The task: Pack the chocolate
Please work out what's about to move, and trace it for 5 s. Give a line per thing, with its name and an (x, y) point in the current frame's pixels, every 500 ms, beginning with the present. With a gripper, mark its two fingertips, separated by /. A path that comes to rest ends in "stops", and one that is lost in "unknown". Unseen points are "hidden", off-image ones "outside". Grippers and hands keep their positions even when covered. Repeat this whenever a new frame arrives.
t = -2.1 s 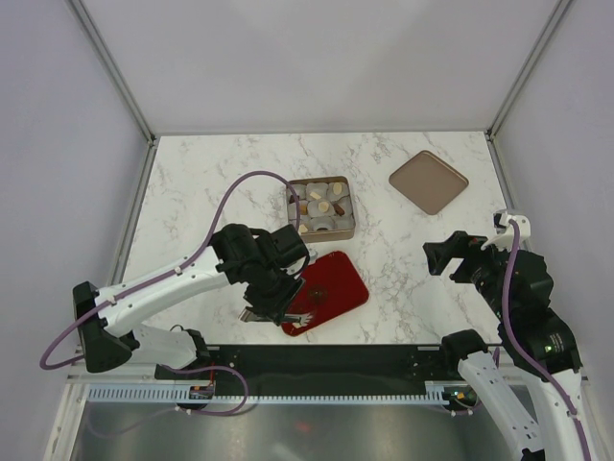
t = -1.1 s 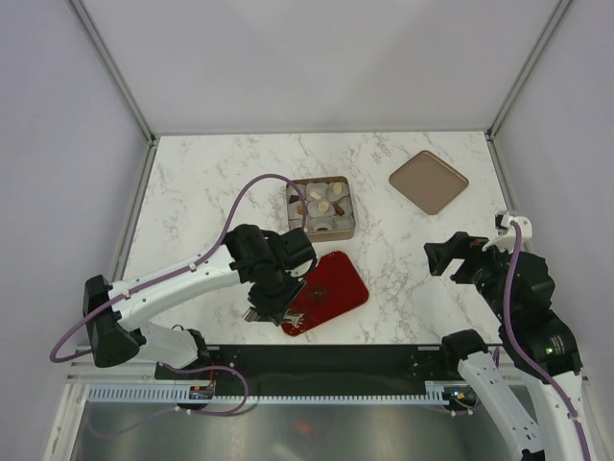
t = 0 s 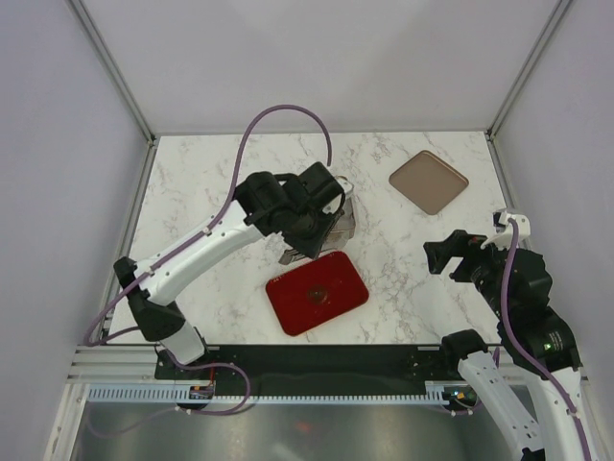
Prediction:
metal tongs: (305, 247) (312, 222) (317, 221) (318, 221) (317, 223) (303, 197) (241, 187) (236, 203) (236, 216) (237, 221) (237, 222)
robot's left gripper: (309, 249)/(317, 254) (317, 225)/(324, 228) (322, 223)/(329, 226) (320, 223)/(328, 227) (317, 225)/(328, 231) (305, 198)/(316, 203) (233, 189)/(247, 188) (231, 209)/(246, 207) (230, 225)/(247, 222) (229, 233)/(251, 230) (224, 224)/(253, 219)
robot's right gripper: (427, 243)/(460, 245) (427, 242)/(461, 245) (427, 242)/(461, 245) (427, 242)/(461, 245) (427, 241)/(460, 245) (426, 241)/(460, 245) (426, 242)/(460, 245) (427, 242)/(461, 245) (428, 242)/(461, 245) (427, 243)/(461, 246) (416, 229)/(448, 235)

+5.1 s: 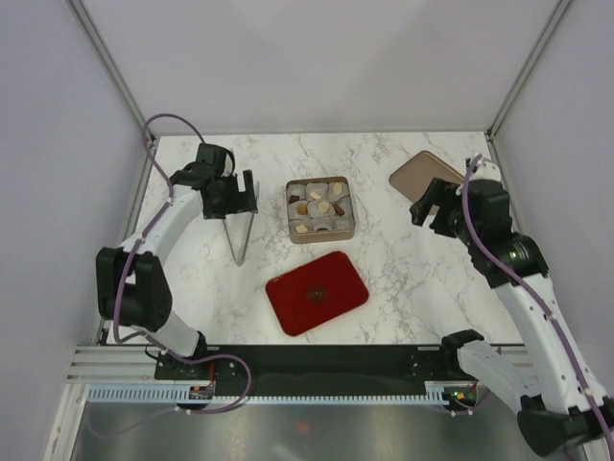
gold tin lid: (429, 182) (429, 182) (429, 182) (429, 182) (425, 176) (412, 166) (345, 133) (320, 156) (320, 128) (321, 109) (318, 113)
robot's left gripper: (227, 216)/(256, 210) (237, 235)/(264, 233) (239, 236)/(265, 234) (241, 238)/(266, 236) (243, 239)/(267, 237) (249, 225)/(271, 224) (262, 173)/(272, 172) (260, 148)/(263, 158) (265, 141)/(256, 136) (289, 106)/(275, 102) (316, 111)/(300, 108)
robot's right gripper: (413, 207)/(444, 215) (399, 145)/(414, 153) (398, 165)/(408, 172) (397, 170)/(404, 175) (394, 172)/(394, 172) (392, 145)/(392, 145) (331, 140)/(331, 140) (325, 176)/(325, 176) (335, 146)/(335, 146) (345, 140)/(345, 140) (344, 142)/(344, 142)

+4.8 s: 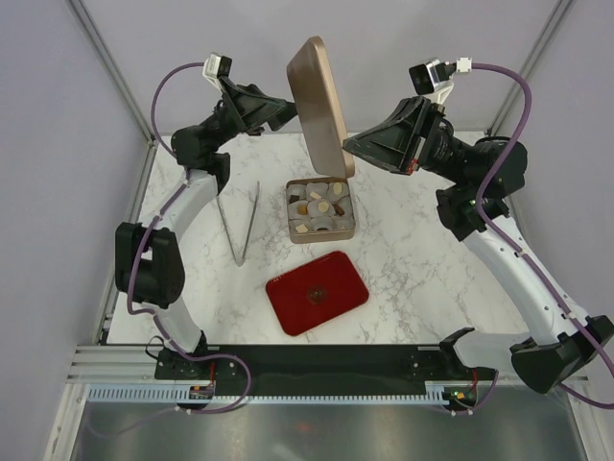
gold tin lid: (320, 108) (315, 119) (314, 129) (319, 174) (326, 182) (324, 174) (302, 197) (306, 196) (309, 196) (315, 194) (317, 196)
robot's left gripper: (302, 105)/(287, 101) (314, 115)/(300, 113) (295, 129)/(290, 125) (300, 160)/(298, 158) (276, 172)/(272, 165) (250, 175)/(262, 165) (238, 217)/(259, 211) (235, 219)/(257, 215) stops
robot's right gripper: (345, 141)/(345, 141) (334, 148)/(334, 148) (353, 136)/(351, 137) (346, 167)/(347, 169) (346, 169)/(346, 171) (343, 161)/(343, 163) (316, 182)/(317, 184) (319, 180)/(320, 183) (325, 182)/(325, 185) (332, 183)/(332, 185) (334, 187)/(335, 189)

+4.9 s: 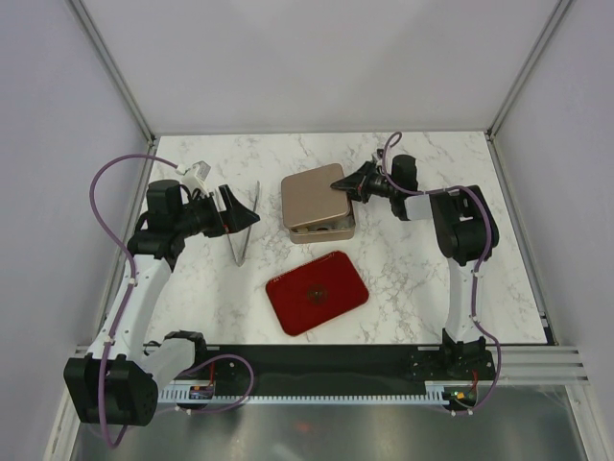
robot's left gripper: (235, 221)/(257, 217) (235, 222)/(257, 217) (234, 222)/(257, 217) (234, 222)/(257, 217) (234, 222)/(257, 217) (236, 216)/(257, 211) (266, 192)/(269, 191) (276, 196)/(276, 196) (287, 197)/(287, 197) stops
robot's right gripper: (333, 186)/(334, 189) (338, 189)/(339, 191) (338, 193)/(339, 195) (345, 192)/(347, 196) (365, 191)/(377, 205) (357, 181)/(376, 190) (358, 182)/(379, 190) (348, 188)/(370, 194) (344, 199)/(363, 204) (347, 204)/(358, 206) (350, 203)/(358, 205)

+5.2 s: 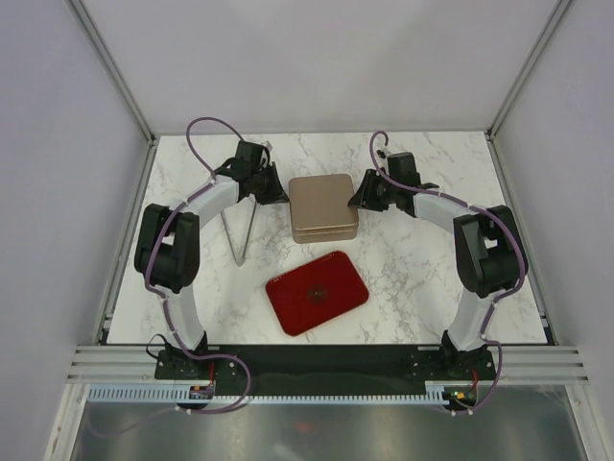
robot's left gripper: (288, 200)/(288, 200) (288, 207)/(289, 207) (286, 221)/(290, 220) (286, 211)/(297, 207) (292, 226)/(299, 223) (293, 225)/(299, 223) (295, 226)/(300, 223) (290, 230)/(303, 225) (294, 214)/(302, 211) (291, 213)/(298, 211) (293, 213)/(297, 211)
robot's right gripper: (351, 204)/(358, 205) (353, 205)/(361, 207) (355, 208)/(361, 209) (353, 211)/(366, 213) (354, 217)/(360, 219) (356, 217)/(361, 218) (360, 218)/(363, 219) (364, 223)/(373, 224) (361, 217)/(367, 218) (357, 213)/(363, 214) (356, 210)/(362, 211)

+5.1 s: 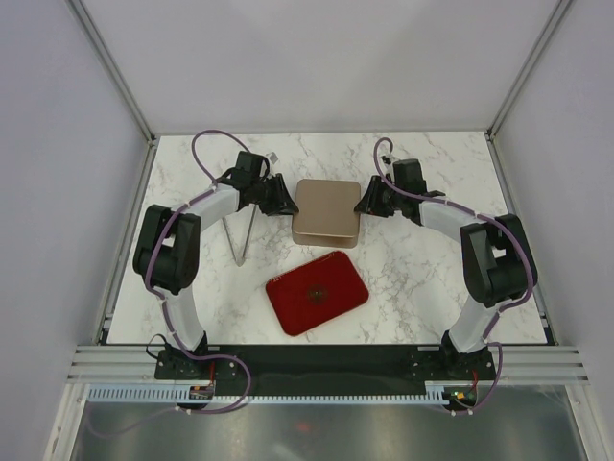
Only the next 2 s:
robot's left gripper: (292, 213)/(298, 211) (283, 211)/(299, 206) (270, 195)/(294, 192) (252, 202)/(276, 207) (238, 207)/(263, 217)
robot's right gripper: (356, 210)/(362, 211) (355, 193)/(367, 195) (352, 203)/(358, 204) (357, 195)/(386, 198) (396, 197)/(428, 199)

